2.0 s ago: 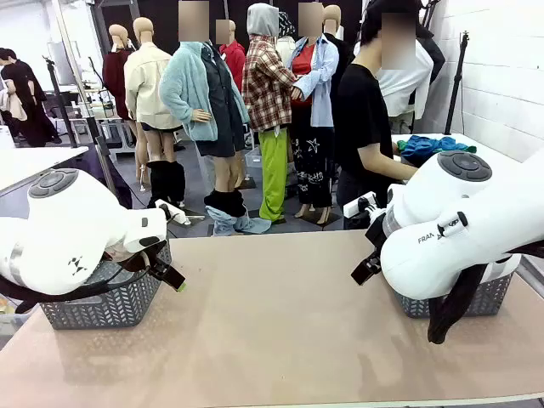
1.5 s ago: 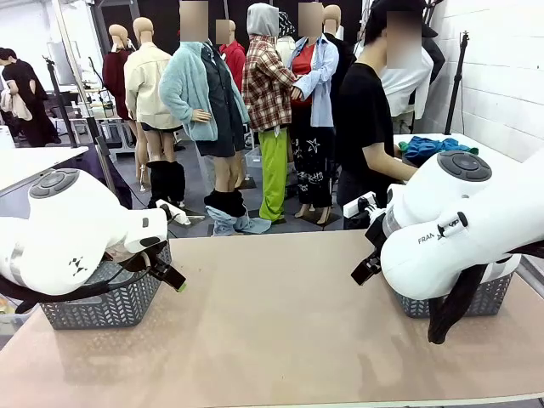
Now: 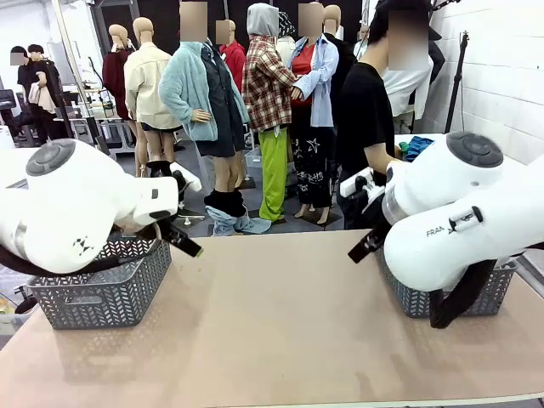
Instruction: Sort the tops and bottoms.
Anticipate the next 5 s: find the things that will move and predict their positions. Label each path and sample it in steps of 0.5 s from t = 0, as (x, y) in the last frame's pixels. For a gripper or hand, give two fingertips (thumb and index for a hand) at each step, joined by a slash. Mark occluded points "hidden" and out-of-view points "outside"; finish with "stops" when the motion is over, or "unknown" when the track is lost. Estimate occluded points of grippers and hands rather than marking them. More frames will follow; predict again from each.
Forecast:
white perforated basket: hidden hidden hidden hidden hidden (391, 153) (346, 161) (299, 167) (289, 184) (287, 202) hidden
navy garment: hidden (437, 167) (434, 165) (430, 163) (417, 152) (390, 149) (327, 155) (258, 161) (233, 175) (232, 197) (230, 231)
green shorts with white drawstring: (439, 150) (439, 150) (436, 148) (430, 145) (424, 138) (412, 138) (366, 148) (311, 158) (294, 176) (298, 194) (294, 225)
bright blue shirt: (434, 147) (434, 147) (430, 145) (423, 140) (415, 132) (396, 129) (347, 137) (299, 144) (289, 157) (292, 177) (281, 219)
hand on the left: (447, 170)/(456, 176) (447, 170)/(456, 175) (439, 167)/(448, 172) (426, 162)/(434, 168) (404, 150)/(412, 155) (371, 146)/(381, 158) (309, 154)/(321, 167) (250, 160)/(257, 174) (237, 173)/(244, 188) (228, 183)/(235, 201) (222, 199)/(216, 215)
hand on the right: (403, 149)/(411, 154) (402, 149)/(410, 154) outside outside outside outside (361, 148)/(359, 162) (347, 156)/(338, 173) (342, 165)/(327, 188) (350, 177)/(337, 206) (339, 190)/(341, 208)
robot's left gripper: (200, 255)/(176, 235) (156, 189)/(125, 173) (48, 181)/(5, 177) (13, 221)/outside (7, 230)/outside stops
robot's right gripper: (380, 239)/(353, 260) (434, 168)/(397, 187) outside/(515, 163) outside/(523, 208) outside/(517, 214) stops

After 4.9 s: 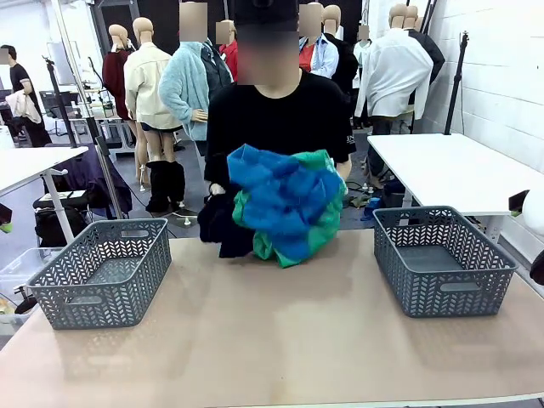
white perforated basket: hidden (272, 252) (269, 220) (274, 160) (271, 184) (267, 189) (298, 179) (330, 169) (361, 161) (389, 161) (416, 161)
navy garment: (226, 224) (246, 256) (250, 250) stops
green shorts with white drawstring: (292, 212) (302, 274) stops
bright blue shirt: (282, 197) (276, 304) stops
hand on the left: (223, 190)/(218, 205) (218, 238)/(211, 257) (226, 203)/(214, 222) (220, 170)/(221, 184) (224, 161)/(229, 175) (220, 168)/(225, 181) (261, 163)/(271, 176) (303, 157)/(317, 170) (344, 153)/(362, 166) (387, 155)/(402, 167) (430, 157)/(442, 168)
hand on the right: (342, 179)/(343, 196) (328, 234)/(333, 253) (318, 198)/(330, 219) (330, 165)/(328, 178) (314, 160)/(310, 174) (309, 163)/(308, 178) (326, 154)/(331, 169) (344, 146)/(355, 159) (362, 139)/(378, 151) (385, 142)/(400, 151) (408, 144)/(421, 151)

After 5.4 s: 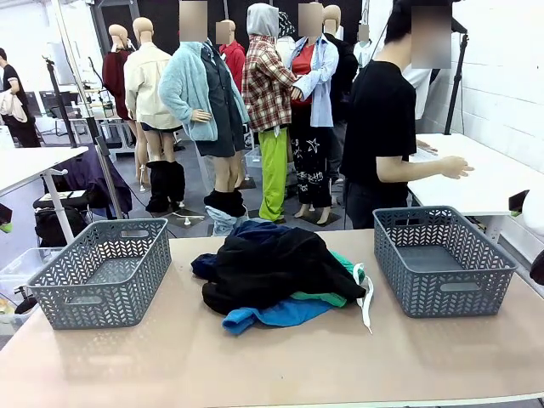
hand on the left: (464, 159)/(474, 169) (412, 179)/(417, 188) (360, 200)/(360, 206) (309, 220)/(303, 224) (283, 223)/(278, 228) (262, 226)/(257, 233) (248, 232)/(244, 239) (235, 236)/(231, 244) stops
hand on the right: (426, 146)/(438, 151) (412, 166)/(422, 171) (398, 186)/(407, 192) (384, 207)/(391, 212) (364, 219)/(371, 223) (349, 228)/(356, 233) (343, 234)/(348, 240) (333, 237)/(337, 244) (325, 235)/(328, 242) stops
robot's left gripper: (7, 229)/outside (7, 229)/outside (7, 229)/outside (7, 229)/outside (7, 229)/outside (7, 229)/outside (7, 229)/outside (19, 218)/outside (107, 179)/(75, 168) (172, 215)/(152, 197) (162, 206)/(141, 189)

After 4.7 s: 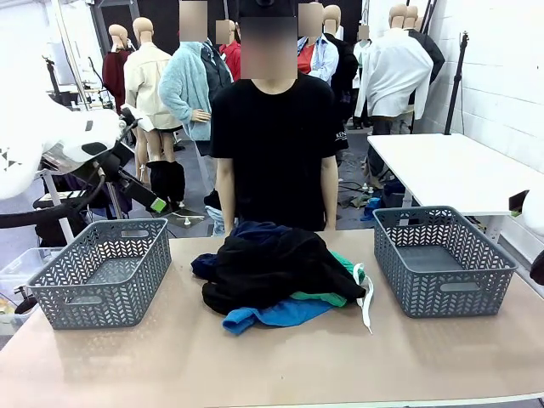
black garment: (275, 271) (275, 271) (275, 271) (275, 271) (275, 271) (275, 271) (275, 271) (268, 259) (251, 210) (259, 156) (267, 114)
robot's left gripper: (163, 208)/(142, 190) (184, 214)/(166, 195) (236, 239)/(227, 220) (245, 259)/(239, 238) (245, 258)/(239, 239) (243, 255)/(240, 246) (246, 249)/(245, 248) (247, 219)/(247, 218) (243, 119)/(243, 117) (262, 18)/(261, 16) (262, 12)/(261, 10)

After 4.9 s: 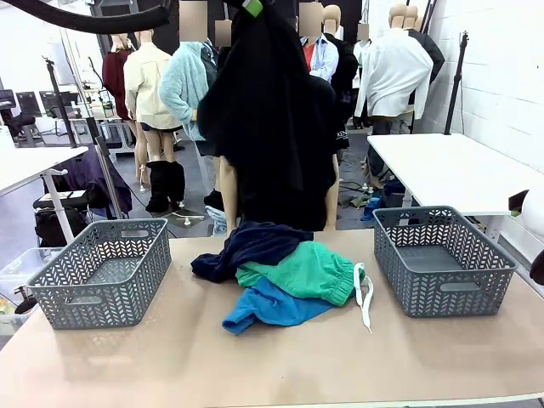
black garment: (264, 113) (275, 117) (271, 118) (265, 117) (268, 118) (267, 118) (331, 120) (439, 124) (430, 193) (433, 232) (434, 229)
hand on the left: (235, 236)/(231, 244) (233, 236)/(230, 244) (231, 238)/(227, 245) (224, 242)/(220, 251) (218, 245)/(213, 254) (218, 245)/(214, 253) (225, 241)/(221, 249) (236, 235)/(232, 243) stops
hand on the right: (325, 233)/(327, 241) (337, 196)/(350, 204) (386, 184)/(400, 194) (409, 183)/(422, 193) (403, 182)/(416, 192) (401, 184)/(415, 194) (404, 184)/(416, 195) (409, 184)/(421, 195) (411, 183)/(421, 195) stops
robot's left gripper: (260, 8)/(259, 6) (264, 15)/(263, 13) (264, 14)/(263, 11) (264, 14)/(263, 12) (264, 14)/(263, 12) (264, 14)/(263, 12) (306, 21)/(305, 19) (420, 38)/(419, 36) (440, 128)/(439, 126) (457, 175)/(457, 173) (458, 169)/(457, 167)

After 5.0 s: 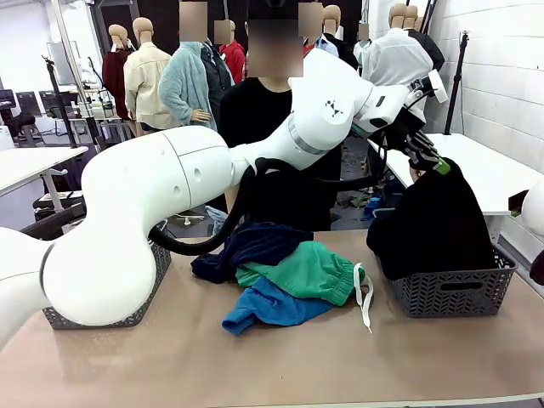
black garment: (434, 229) (433, 231) (430, 250) (429, 257) stops
hand on the right: (414, 182)/(422, 196) (413, 183)/(422, 196) (411, 183)/(422, 197) (411, 182)/(422, 196) (412, 181)/(422, 195) (413, 180)/(422, 194) (376, 185)/(383, 199) (335, 231)/(340, 241) stops
robot's left gripper: (458, 169)/(457, 167) (456, 175)/(456, 173) (461, 229)/(462, 227) (448, 264)/(448, 263) (450, 261)/(451, 252) (439, 251)/(442, 232) (410, 214)/(413, 190) (337, 162)/(323, 145) (331, 127)/(304, 118) stops

